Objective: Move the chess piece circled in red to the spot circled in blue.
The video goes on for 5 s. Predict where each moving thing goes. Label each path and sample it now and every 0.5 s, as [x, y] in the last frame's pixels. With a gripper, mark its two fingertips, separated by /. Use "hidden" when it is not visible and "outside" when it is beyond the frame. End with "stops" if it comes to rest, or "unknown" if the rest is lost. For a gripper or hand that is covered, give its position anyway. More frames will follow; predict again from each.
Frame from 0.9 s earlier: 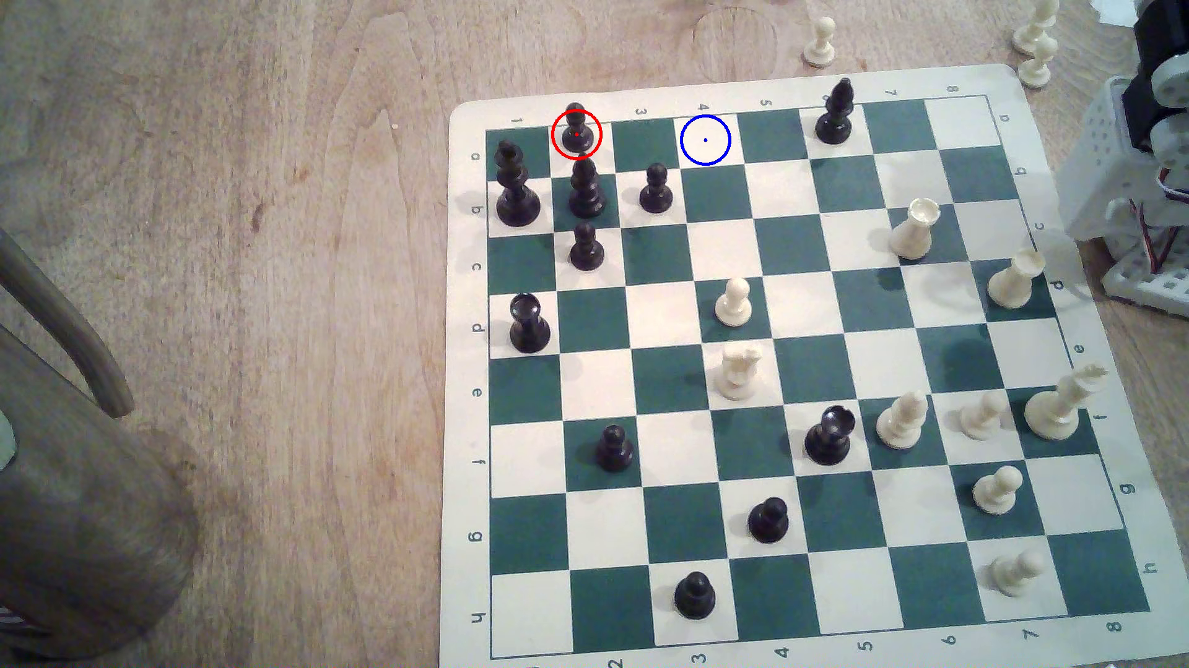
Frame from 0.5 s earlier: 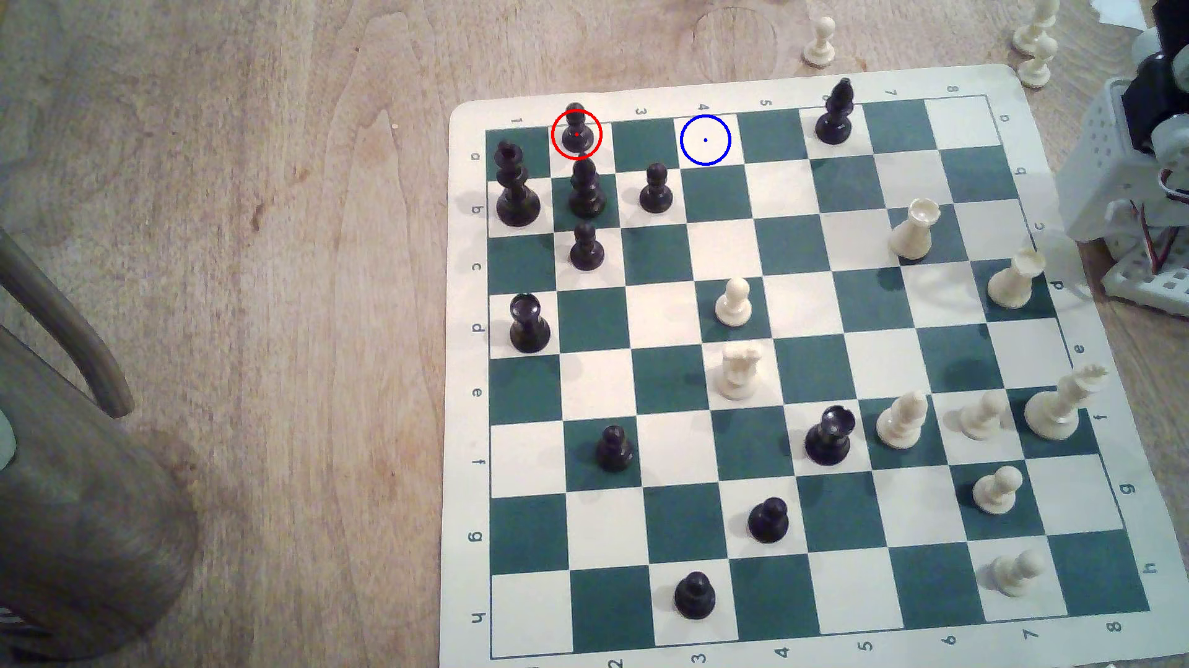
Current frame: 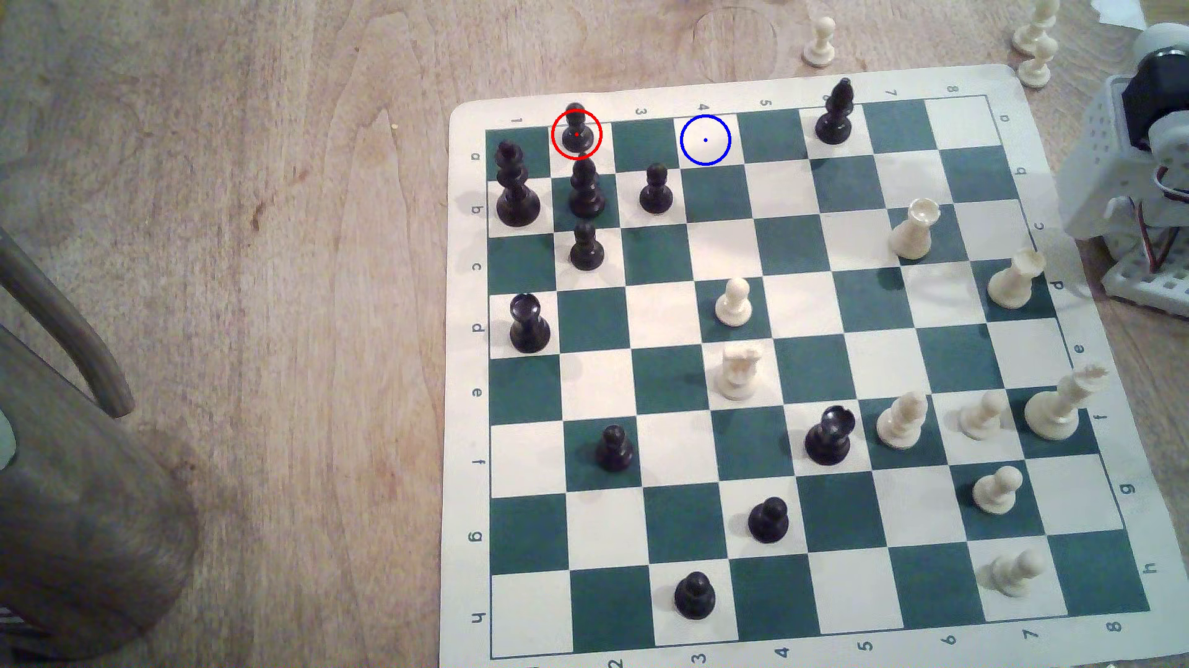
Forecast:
black chess pawn: [578, 128] [578, 128] [578, 128] [578, 128] [578, 128] [578, 128] [578, 128] [578, 128] [576, 128] [578, 116] [600, 56]
gripper: outside outside [704, 0]/outside [593, 67]/[593, 67] [566, 86]/[573, 75] [570, 111]/[588, 88] [571, 142]/[587, 121] [560, 143]/[576, 123] [561, 151]/[572, 136] [561, 150]/[566, 143] [577, 81]/[582, 74]

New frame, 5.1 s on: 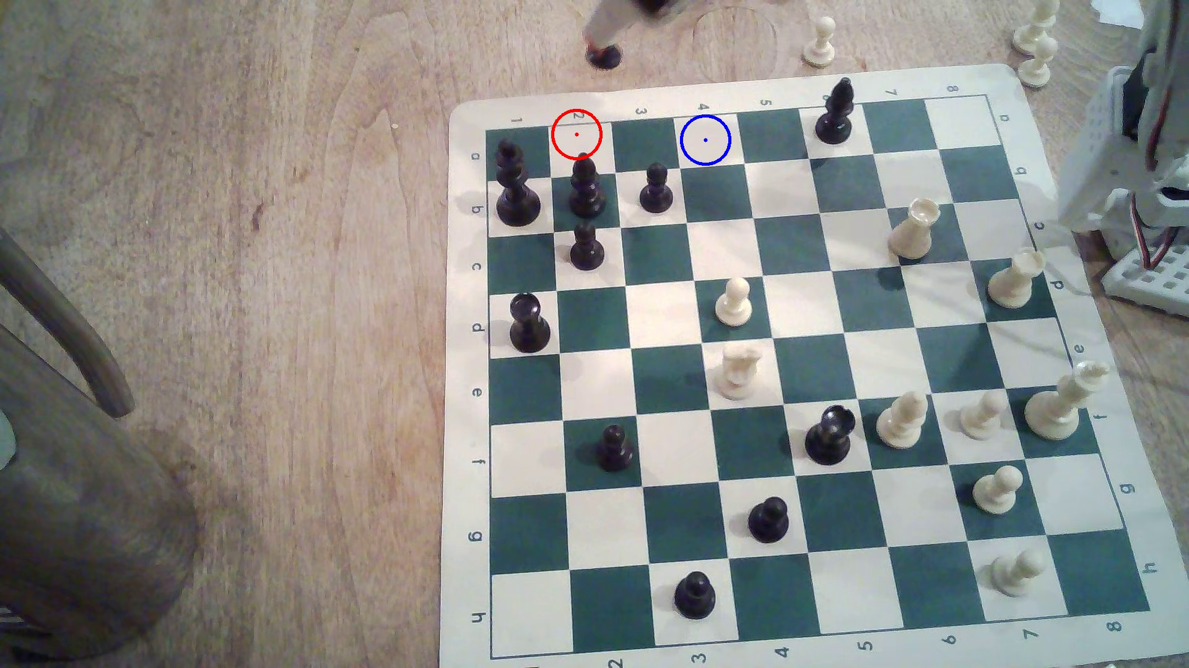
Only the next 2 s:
black chess pawn: [604, 45] [702, 95] [721, 117] [711, 125] [710, 130]
gripper: [592, 68]/[598, 61] [685, 118]/[689, 110] [703, 140]/[708, 133] [695, 149]/[699, 142] [691, 146]/[695, 139]

